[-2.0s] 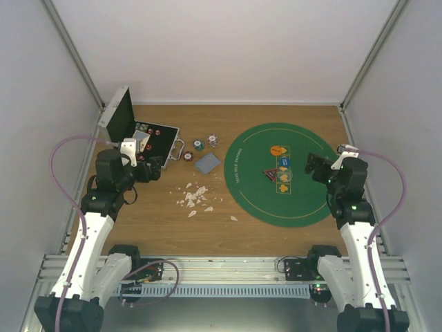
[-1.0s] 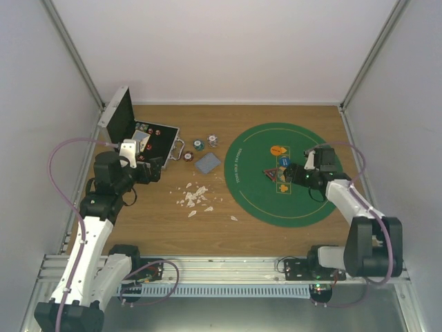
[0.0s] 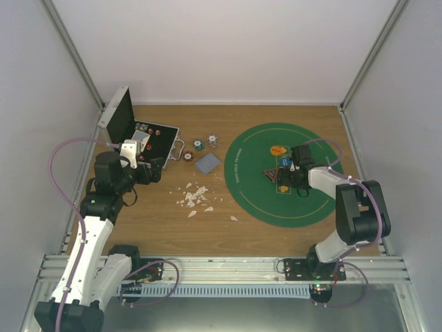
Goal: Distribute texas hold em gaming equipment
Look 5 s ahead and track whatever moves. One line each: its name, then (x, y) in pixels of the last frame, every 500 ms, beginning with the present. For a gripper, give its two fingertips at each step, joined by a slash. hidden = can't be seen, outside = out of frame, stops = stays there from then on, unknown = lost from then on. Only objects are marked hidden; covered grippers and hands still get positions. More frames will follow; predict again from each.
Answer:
clear round dealer button: hidden (285, 176) (285, 176) hidden hidden hidden hidden hidden hidden (264, 201) (264, 201)
robot's right gripper: (279, 179)/(298, 182) (279, 175)/(297, 177) (280, 173)/(295, 174) (275, 183)/(290, 184) (260, 199)/(275, 200) (255, 204)/(270, 204) (255, 204)/(270, 204) (257, 201)/(272, 202) (257, 201)/(274, 201) (260, 185)/(283, 187) (275, 167)/(291, 169)

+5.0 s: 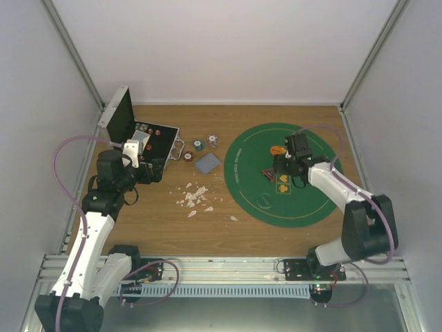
red and black triangular marker: (269, 174) (269, 174) (269, 174) (268, 174) (261, 180) (253, 186) (250, 191) (249, 192) hidden hidden hidden
robot's right gripper: (275, 164)/(291, 166) (281, 157)/(295, 160) (276, 161)/(288, 163) (265, 168)/(276, 168) (253, 177)/(265, 176) (246, 179)/(259, 178) (245, 181)/(261, 180) (258, 159)/(282, 159) (243, 193)/(265, 186) (242, 198)/(265, 190) (247, 194)/(271, 189)

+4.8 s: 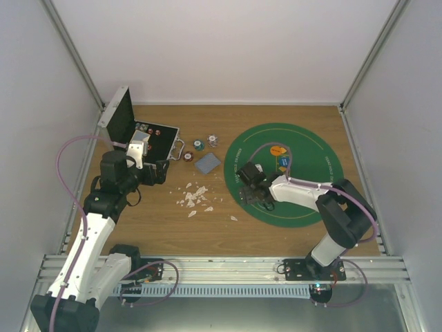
blue small blind button: (284, 162) (284, 162) (284, 162) (284, 162) (281, 159) hidden (256, 152) hidden hidden hidden (253, 141)
robot's left gripper: (144, 159)/(169, 162) (147, 160)/(171, 163) (147, 160)/(171, 163) (149, 159)/(172, 164) (150, 160)/(173, 164) (148, 159)/(172, 163) (136, 118)/(163, 119) (128, 117)/(154, 119) (132, 118)/(156, 121) (131, 118)/(156, 121) (123, 118)/(149, 120)
robot's right gripper: (245, 195)/(269, 189) (242, 188)/(266, 183) (270, 164)/(291, 170) (282, 168)/(293, 174) (275, 157)/(284, 161) (248, 156)/(259, 158) (253, 161)/(270, 161) (255, 156)/(266, 155) (251, 147)/(259, 146) (250, 150)/(262, 149) (270, 158)/(286, 159)

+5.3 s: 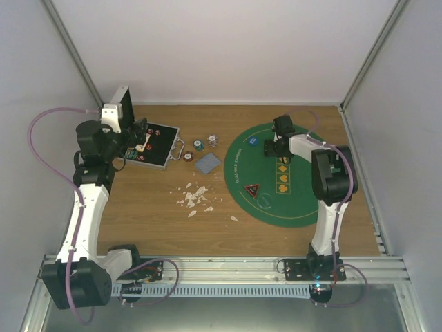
orange big blind button: hidden hidden (301, 157) hidden hidden hidden hidden (302, 142) stops
robot's left gripper: (119, 118)/(145, 119) (118, 118)/(145, 119) (117, 118)/(143, 119) (119, 120)/(145, 121) (121, 120)/(146, 121) (120, 120)/(146, 121) (121, 121)/(146, 122) (138, 126)/(162, 128) (149, 128)/(172, 132) stops
robot's right gripper: (266, 151)/(282, 151) (271, 147)/(282, 147) (295, 154)/(307, 156) (293, 158)/(309, 162) (296, 161)/(306, 164) (298, 148)/(306, 150) (296, 145)/(307, 148) (292, 127)/(309, 131) (232, 137)/(250, 130) (214, 144)/(229, 135) (206, 141)/(219, 132)

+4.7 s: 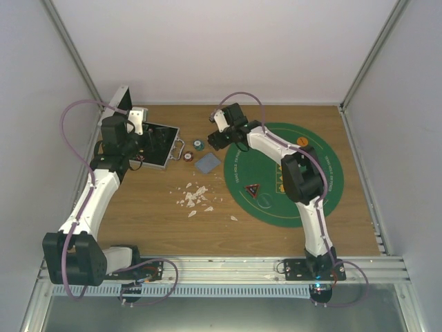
robot's right gripper: (209, 142)/(223, 133) (206, 142)/(219, 134) (207, 143)/(219, 135) (207, 142)/(218, 135) (209, 142)/(217, 137) (209, 141)/(216, 136) (208, 141)/(215, 137) (208, 141)/(215, 137) (210, 136)/(218, 131) (232, 158)/(240, 154) (244, 142)/(252, 140)

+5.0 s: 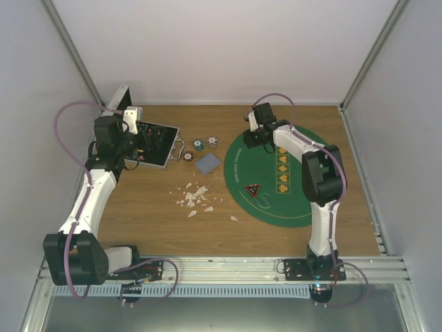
robot's left gripper: (145, 127)/(166, 128) (147, 127)/(167, 129) (153, 129)/(174, 131) stops
robot's right gripper: (245, 141)/(253, 138) (250, 126)/(258, 124) (248, 131)/(256, 130) (249, 132)/(257, 130) (247, 129)/(260, 126) (224, 129)/(238, 122) (208, 143)/(221, 134) (206, 142)/(219, 133) (208, 145)/(218, 138) stops

